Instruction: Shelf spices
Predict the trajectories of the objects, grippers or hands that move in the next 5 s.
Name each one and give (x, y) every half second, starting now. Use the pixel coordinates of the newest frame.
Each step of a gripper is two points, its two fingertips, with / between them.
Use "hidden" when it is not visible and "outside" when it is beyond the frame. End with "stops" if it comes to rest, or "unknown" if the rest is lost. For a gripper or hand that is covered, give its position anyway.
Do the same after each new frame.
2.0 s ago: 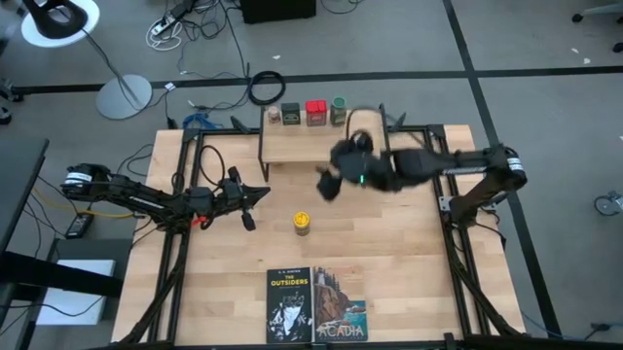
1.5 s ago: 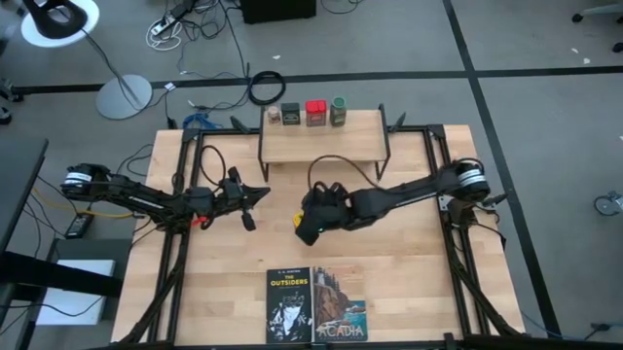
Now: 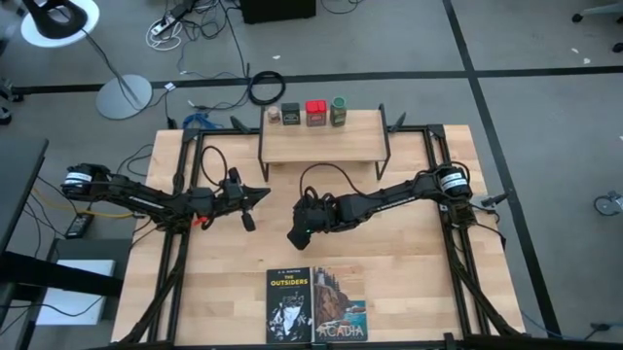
robot's right gripper: (295, 226)/(308, 212) (295, 224)/(305, 213) (287, 222)/(296, 211) (295, 191)/(305, 178) (324, 141)/(338, 131) (343, 119)/(359, 112) (323, 137)/(335, 124) (340, 114)/(358, 108) (329, 129)/(343, 116) (347, 106)/(365, 101) (346, 111)/(361, 102)

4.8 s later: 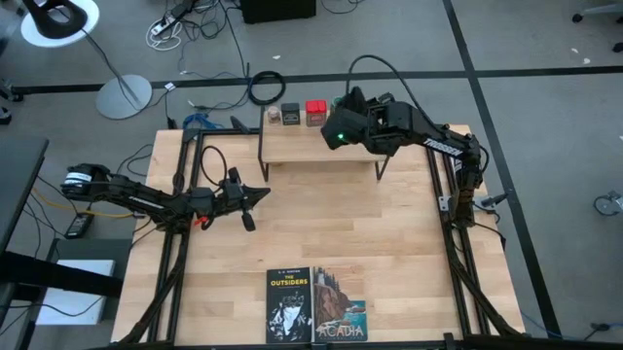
robot's right gripper: (344, 113)/(360, 104) (356, 101)/(373, 96) (358, 102)/(375, 98) (364, 98)/(380, 94) (359, 95)/(374, 92) (356, 101)/(370, 99) (355, 103)/(369, 101) (354, 104)/(370, 101) (352, 105)/(368, 102) (352, 100)/(370, 97) (323, 118)/(334, 106)

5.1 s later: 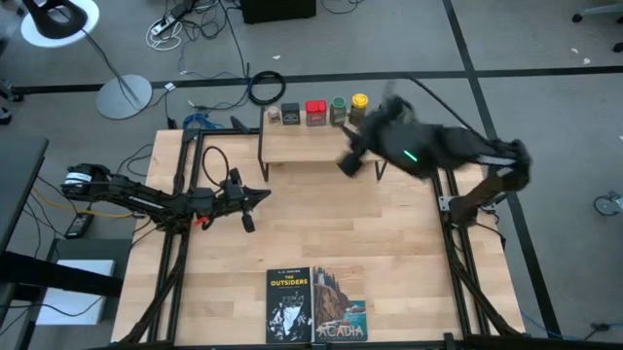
robot's left gripper: (271, 192)/(271, 192) (265, 189)/(265, 189) (242, 185)/(242, 185) (229, 174)/(229, 174) stops
robot's right gripper: (338, 123)/(345, 114) (417, 194)/(417, 193) (415, 199)/(415, 199) (413, 194)/(413, 194) (413, 196)/(413, 196) (409, 187)/(409, 187) (408, 180)/(408, 180) (372, 224)/(372, 224) (338, 195)/(338, 195) (365, 163)/(365, 163) (389, 182)/(389, 182)

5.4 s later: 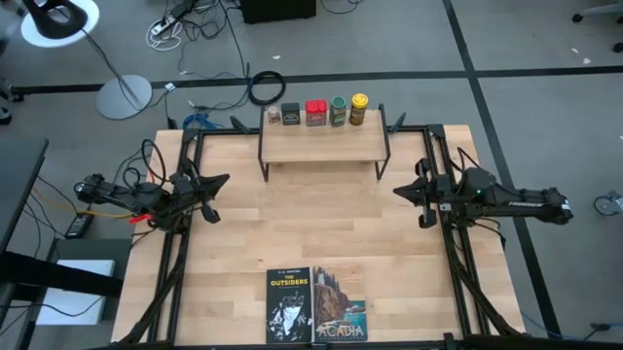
robot's left gripper: (230, 177)/(230, 177) (229, 175)/(229, 175) (229, 175)/(229, 175) (228, 174)/(228, 174) (231, 181)/(231, 181) (234, 185)/(234, 185) (239, 196)/(239, 196) (243, 200)/(243, 200) (243, 200)/(243, 200) (241, 191)/(241, 191) (244, 190)/(244, 190)
robot's right gripper: (393, 190)/(393, 190) (397, 193)/(397, 193) (392, 196)/(392, 196) (390, 195)/(390, 195) (389, 191)/(389, 191) (389, 187)/(389, 187) (389, 188)/(389, 188) (389, 190)/(389, 189) (388, 196)/(388, 196) (387, 202)/(387, 202) (387, 202)/(387, 202)

